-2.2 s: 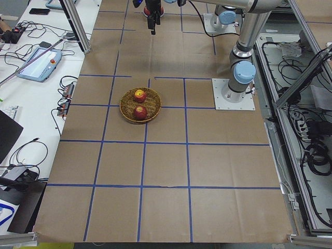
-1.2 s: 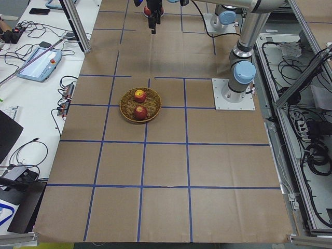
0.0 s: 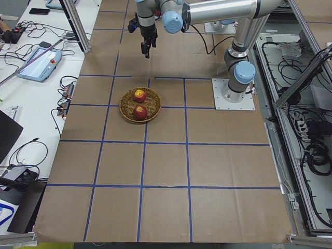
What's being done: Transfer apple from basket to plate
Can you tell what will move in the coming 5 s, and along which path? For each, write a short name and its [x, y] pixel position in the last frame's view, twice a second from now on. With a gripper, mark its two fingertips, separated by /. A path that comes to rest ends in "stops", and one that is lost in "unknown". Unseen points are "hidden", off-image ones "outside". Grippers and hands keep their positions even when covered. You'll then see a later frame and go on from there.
red-yellow apple: [140, 96] [140, 96] [140, 96] [140, 96] [141, 94] [144, 78] [148, 63] [151, 48] stops
right gripper: [147, 58]/[154, 47] [139, 80]/[148, 70] [135, 94]/[145, 85] [134, 99]/[144, 91] [134, 98]/[144, 91] [140, 82]/[147, 75] [145, 66]/[151, 59] [149, 51]/[154, 45] [149, 50]/[153, 43] [148, 48]/[153, 42] [157, 43]/[161, 35]

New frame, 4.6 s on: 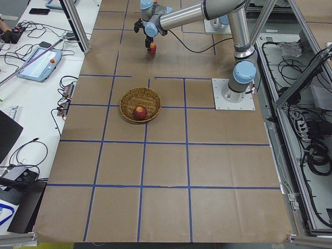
red-yellow apple: [151, 48] [151, 48] [151, 48] [151, 48] [151, 48] [151, 48] [150, 42] [149, 21] [148, 4] hidden hidden
right gripper: [148, 48]/[153, 42] [158, 43]/[162, 34] [169, 37]/[172, 27] stops
left gripper: outside outside outside outside [151, 51]/[153, 45] [151, 50]/[152, 45] [150, 45]/[151, 40] [149, 23]/[150, 18] [148, 7]/[149, 2] outside outside

